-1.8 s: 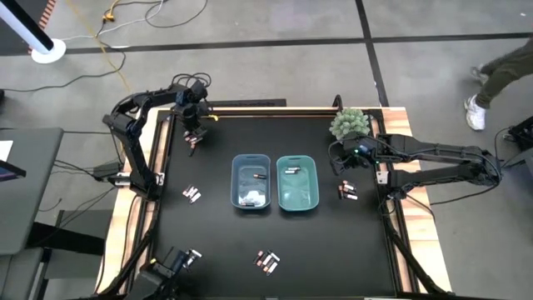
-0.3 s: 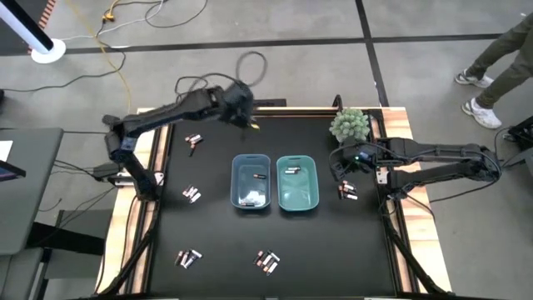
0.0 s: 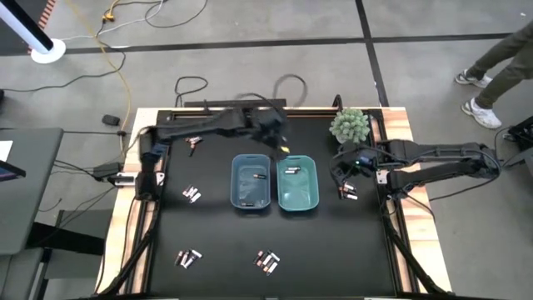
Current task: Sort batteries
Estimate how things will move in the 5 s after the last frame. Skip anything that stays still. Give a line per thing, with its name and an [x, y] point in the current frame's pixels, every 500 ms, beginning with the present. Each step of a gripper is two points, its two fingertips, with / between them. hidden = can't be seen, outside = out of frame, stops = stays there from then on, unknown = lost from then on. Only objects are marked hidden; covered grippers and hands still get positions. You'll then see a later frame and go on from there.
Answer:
silver and black battery: [277, 156] [300, 197] [300, 201] [301, 200] stops
left gripper: [272, 157]/[281, 155] [295, 200]/[304, 197] [295, 203]/[305, 200] [294, 202]/[307, 198] [291, 185]/[305, 180] [274, 153]/[287, 147] [249, 144]/[261, 138] [223, 141]/[235, 135] [198, 138]/[209, 131] [191, 139]/[203, 132] [188, 141]/[200, 135]
right gripper: [339, 186]/[345, 182] [340, 198]/[347, 195] [344, 202]/[352, 198] [346, 204]/[354, 200] [345, 203]/[353, 199] [343, 199]/[351, 196] [341, 195]/[349, 192] [340, 190]/[348, 187] [338, 186]/[346, 183] stops

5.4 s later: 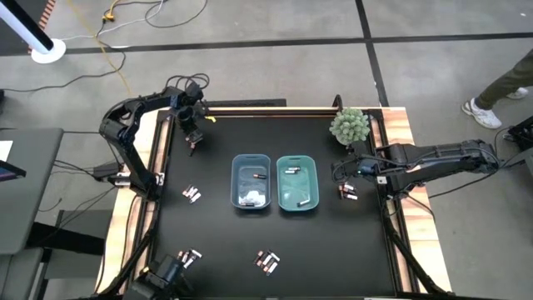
black and copper battery: [191, 137] [191, 137] [191, 137] [191, 137] [192, 137] [202, 127] [231, 137] [247, 171] [253, 190] [253, 193] [252, 181]
left gripper: [188, 140]/[200, 134] [188, 140]/[199, 134] [188, 139]/[198, 134] [188, 139]/[197, 135] [188, 139]/[197, 135] [199, 129]/[207, 125] [227, 139]/[236, 135] [244, 174]/[252, 170] [249, 192]/[258, 188] [249, 196]/[261, 191] [251, 190]/[263, 184]
right gripper: [338, 183]/[346, 181] [338, 183]/[346, 181] [338, 183]/[346, 181] [338, 183]/[346, 181] [338, 183]/[346, 181] [338, 184]/[346, 182] [339, 186]/[346, 183] [339, 189]/[346, 187] [340, 195]/[347, 192] stops
lower left gripper: [170, 256]/[183, 262] [170, 256]/[183, 262] [171, 256]/[183, 262] [171, 255]/[183, 261] [171, 254]/[183, 260] [183, 253]/[194, 259] outside outside outside outside outside

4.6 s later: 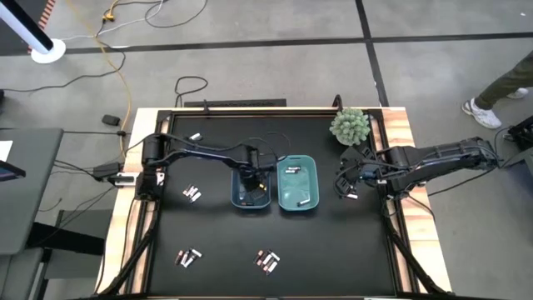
black and copper battery: [253, 193] [251, 179] stops
left gripper: [249, 196]/[261, 191] [251, 188]/[264, 183] [238, 176]/[250, 170] [221, 162]/[233, 156] [209, 152]/[221, 145] [202, 141]/[213, 134] [196, 136]/[207, 130] [194, 139]/[204, 133] [192, 142]/[201, 137] [192, 142]/[200, 137] [194, 138]/[202, 133]
right gripper: [341, 197]/[348, 193] [341, 197]/[348, 193] [340, 194]/[348, 191] [339, 192]/[347, 189] [338, 187]/[346, 184] [337, 182]/[344, 180] stops
lower left gripper: outside outside outside outside outside [162, 278]/[175, 279] [164, 267]/[178, 269] [167, 264]/[180, 268] [170, 261]/[182, 266] stops

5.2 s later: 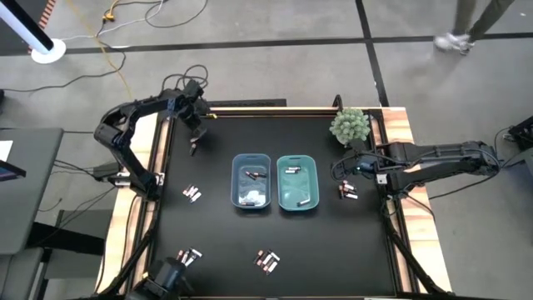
silver and copper battery: [199, 133] [232, 155] [265, 177] [297, 199] stops
left gripper: [196, 135]/[204, 131] [228, 157]/[237, 153] [261, 180]/[269, 176] [293, 203]/[301, 198] [292, 200]/[305, 195] [279, 176]/[293, 170] [258, 146]/[271, 140] [245, 137]/[257, 131] [219, 137]/[231, 130] [199, 145]/[210, 139] [196, 149]/[207, 143]
lower left gripper: [171, 258]/[183, 263] outside outside outside outside outside outside outside [184, 271]/[195, 270] [162, 273]/[174, 274] [166, 270]/[179, 273]

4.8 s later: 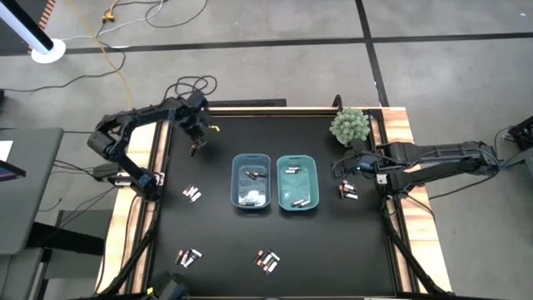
black and copper battery: [197, 139] [192, 142] [191, 140] [191, 139] [191, 140] [192, 140] [194, 142] [194, 142] [202, 131] [222, 159] [241, 187]
left gripper: [196, 148]/[207, 142] [197, 150]/[208, 144] [197, 147]/[209, 141] [197, 143]/[208, 137] [191, 142]/[202, 137] [190, 144]/[200, 139] [191, 146]/[199, 142] [191, 146]/[199, 141] [199, 133]/[207, 129] [218, 161]/[227, 157] [238, 190]/[246, 185]
lower left gripper: [164, 272]/[177, 275] [169, 268]/[182, 269] [171, 264]/[184, 267] [177, 260]/[190, 265] [174, 258]/[185, 264] [174, 260]/[185, 265] [174, 262]/[185, 268] [174, 262]/[185, 268] [161, 266]/[173, 270] outside outside

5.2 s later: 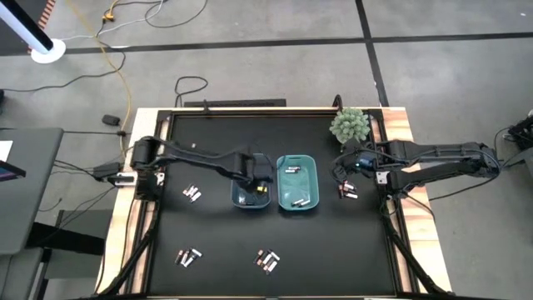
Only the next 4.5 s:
black and copper battery: [192, 150] [192, 150] [192, 150] [192, 150] [192, 150] [192, 150] [192, 150] [193, 150] [197, 147] [207, 148]
left gripper: [246, 201]/[254, 197] [243, 191]/[252, 187] [240, 181]/[251, 177] [222, 168]/[234, 166] [191, 154]/[202, 157] [190, 153]/[203, 156] [189, 153]/[203, 155] [190, 152]/[200, 153] [194, 148]/[202, 150] [204, 148]/[210, 152]

